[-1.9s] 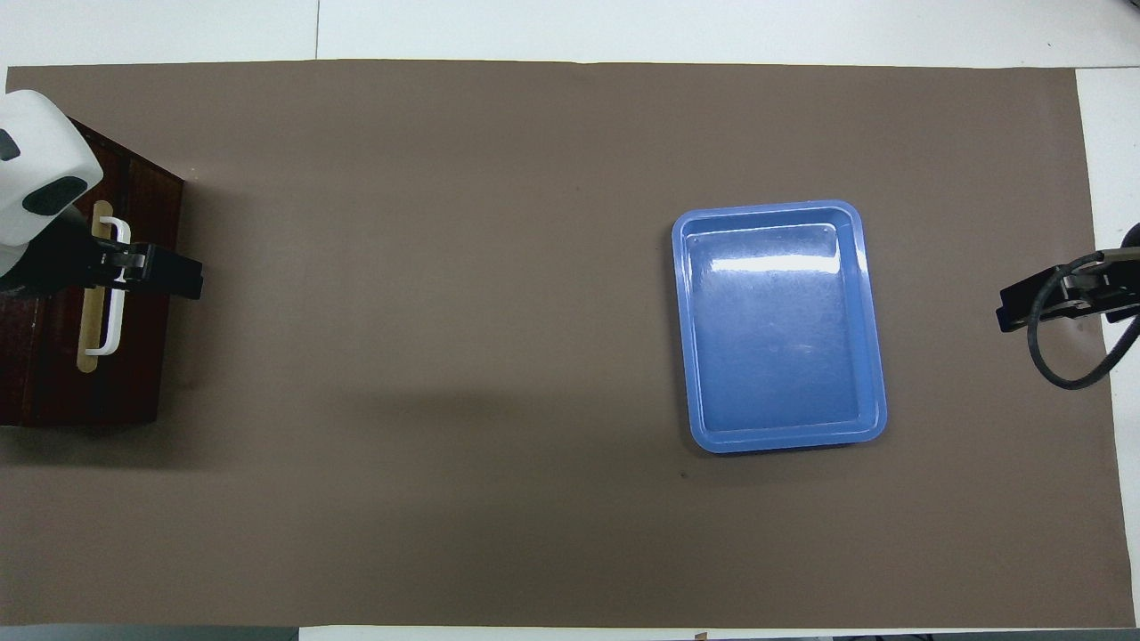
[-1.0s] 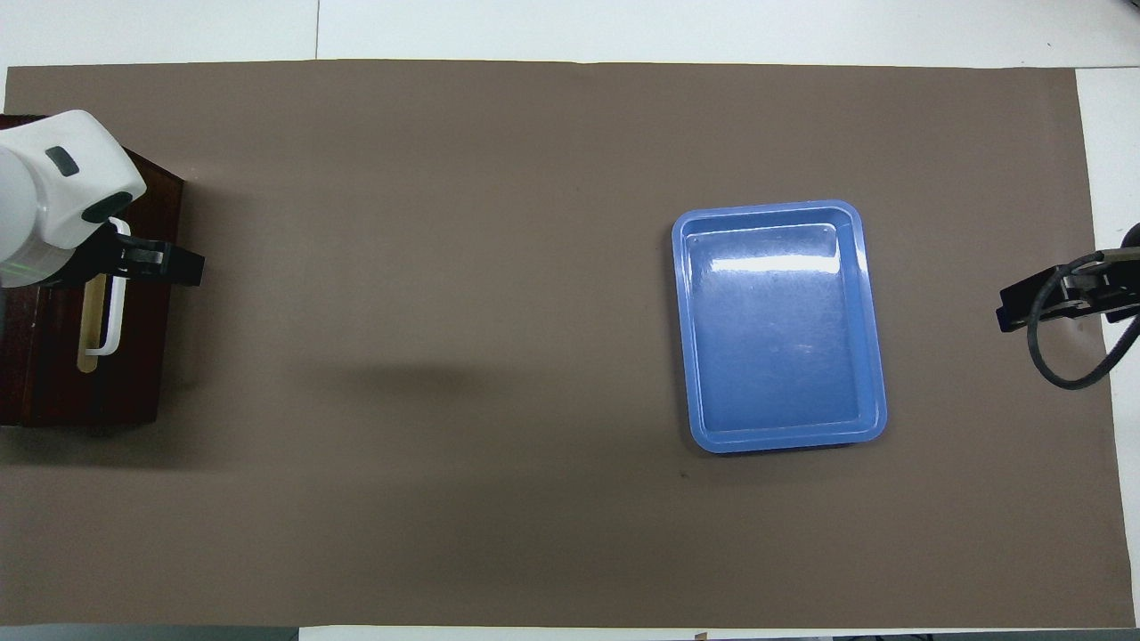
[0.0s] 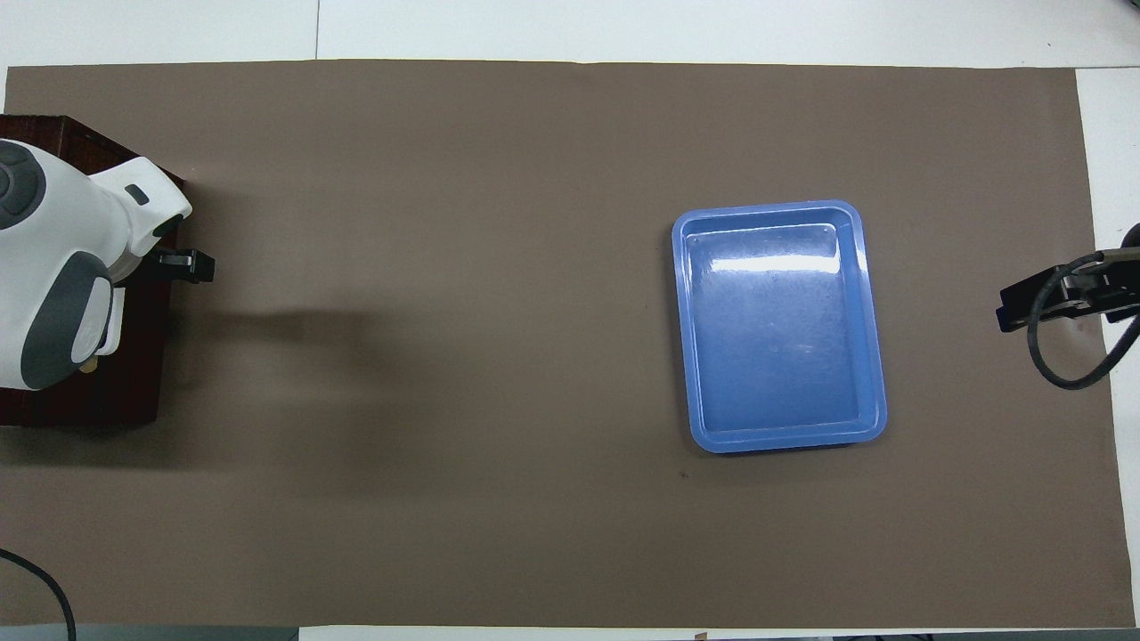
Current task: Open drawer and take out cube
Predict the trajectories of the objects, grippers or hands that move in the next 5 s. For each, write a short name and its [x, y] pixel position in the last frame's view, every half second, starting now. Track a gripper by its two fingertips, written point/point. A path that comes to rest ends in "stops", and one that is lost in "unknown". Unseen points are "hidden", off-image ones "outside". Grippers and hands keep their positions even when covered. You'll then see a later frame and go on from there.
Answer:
wooden drawer with white handle: [85, 278] [86, 278] [91, 278] [115, 274] [134, 274] stops
robot's left gripper: [192, 273]/[109, 267] [194, 281]/[114, 274] [211, 283]/[132, 274] [281, 285]/[208, 267] [311, 290]/[239, 269] [322, 269]/[242, 251] [202, 231]/[113, 244] [119, 220]/[55, 281] [111, 243]/[72, 316] [135, 233]/[116, 307] [150, 238]/[133, 310]

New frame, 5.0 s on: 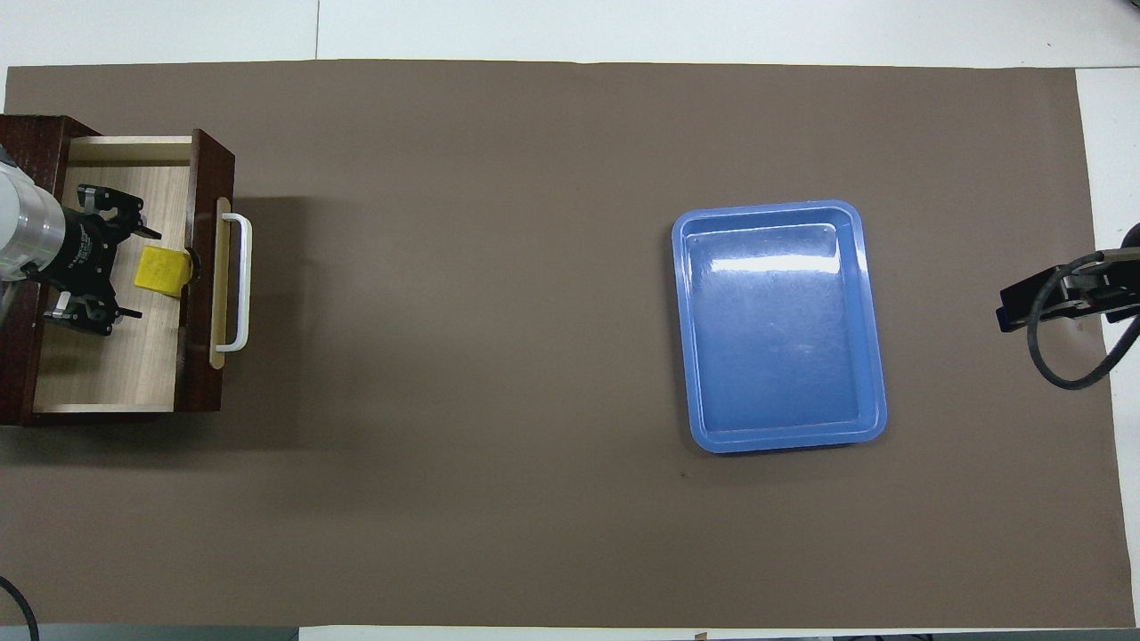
yellow cube: [162, 271] [162, 271] [159, 279] [150, 263] [233, 232] [380, 242] [454, 253] [471, 259] stops
robot's left gripper: [149, 237]/[131, 309] [160, 246]/[142, 316] [162, 262]/[151, 303] [126, 235]/[116, 279] [202, 196]/[194, 244] [372, 218]/[371, 266] [444, 233]/[446, 279] [456, 241]/[458, 286] stops
robot's right gripper: [1108, 311]/[1007, 320] [1108, 311]/[1007, 320] [1109, 311]/[1009, 320] [1112, 312]/[1012, 320] [1115, 312]/[1015, 319] [1095, 322]/[997, 325] [1070, 330]/[975, 317] [946, 367]/[879, 310] [773, 362]/[731, 290] [649, 350]/[628, 274] [561, 322]/[552, 248]

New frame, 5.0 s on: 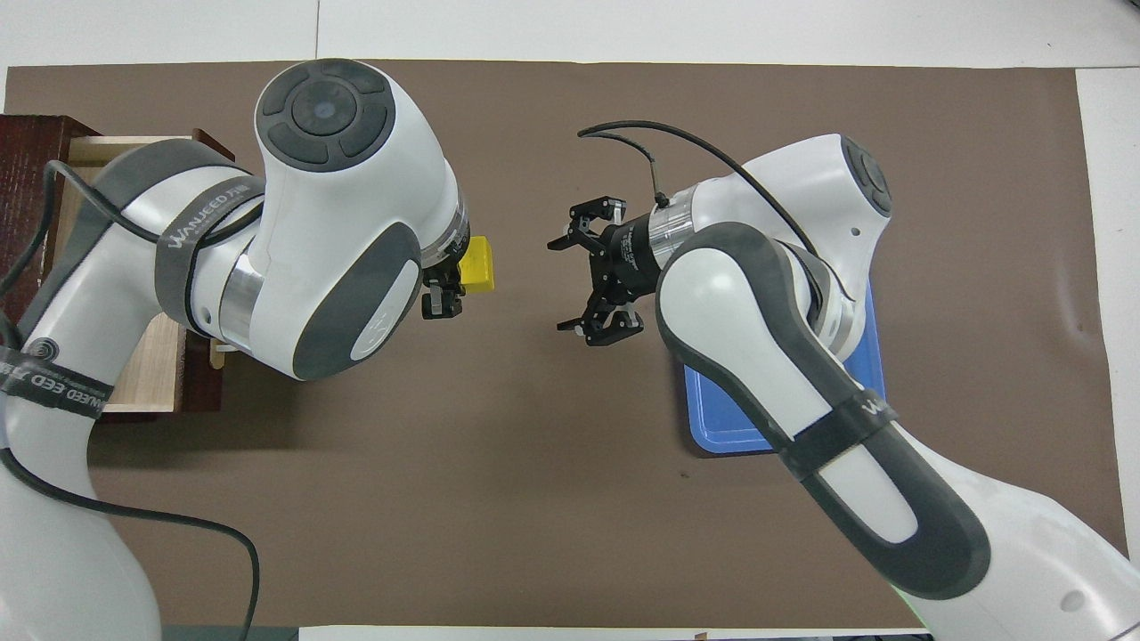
yellow cube: [470, 264] [470, 264] [470, 264] [470, 264] [471, 266] [472, 270] [472, 268] [480, 264] [540, 228] [684, 194] [758, 229]
robot's left gripper: [451, 243]/[453, 288] [451, 244]/[453, 288] [451, 244]/[453, 288] [451, 244]/[453, 288] [451, 246]/[453, 290] [452, 252]/[454, 296] [451, 249]/[453, 294] [430, 221]/[435, 300] [402, 211]/[406, 289] [340, 193]/[338, 266] [284, 190]/[277, 262]
robot's right gripper: [566, 326]/[556, 252] [522, 303]/[514, 229] [495, 308]/[487, 232] [489, 315]/[480, 239] [481, 320]/[471, 248] [477, 299]/[473, 254] [477, 297]/[473, 251] [485, 293]/[481, 248] [539, 263]/[538, 219] [688, 222]/[685, 180] [780, 252]/[774, 214]

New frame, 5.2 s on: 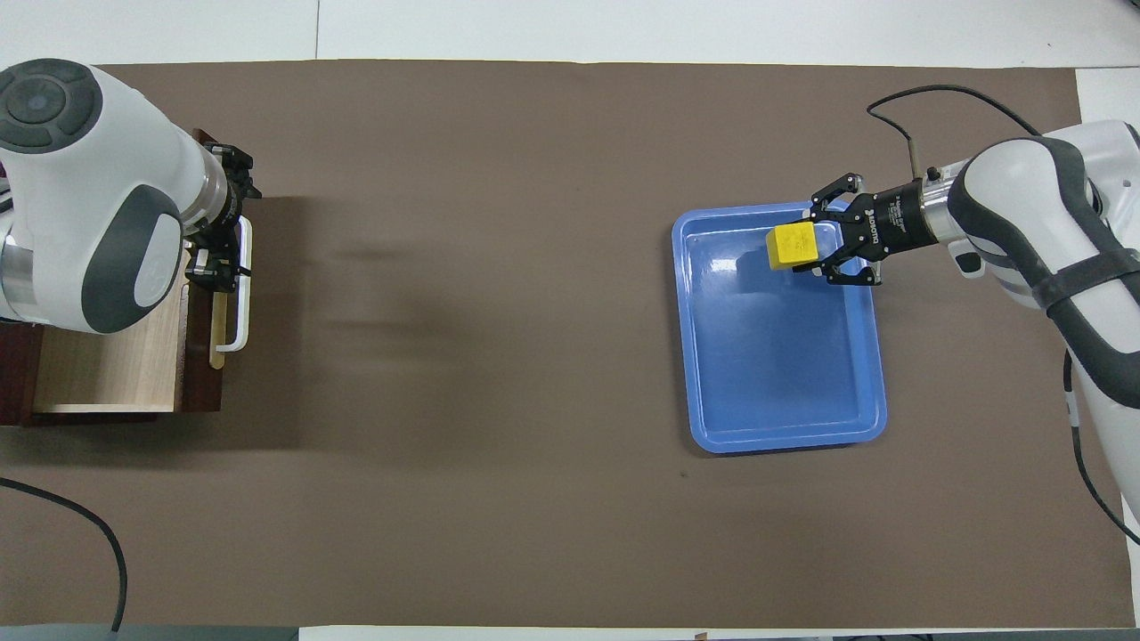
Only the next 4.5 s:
wooden drawer with white handle: [134, 274] [126, 276] [100, 276] [89, 278] stops
yellow cube: [793, 246] [812, 264] stops
robot's left gripper: [250, 197]/[241, 268] [214, 202]/[203, 272] [146, 196]/[130, 267] [104, 196]/[85, 267] [107, 185]/[85, 256] [188, 168]/[146, 238] [185, 188]/[112, 239] [174, 243]/[79, 256] [175, 264]/[80, 263] [195, 283]/[100, 278]
robot's right gripper: [793, 267]/[787, 230] [813, 284]/[806, 248] [817, 288]/[809, 253] [822, 292]/[812, 250] [834, 295]/[819, 234] [927, 283]/[882, 221] [1043, 274]/[963, 256] [1123, 324]/[1023, 325] [1115, 332]/[1015, 334] [1110, 310]/[1010, 313]

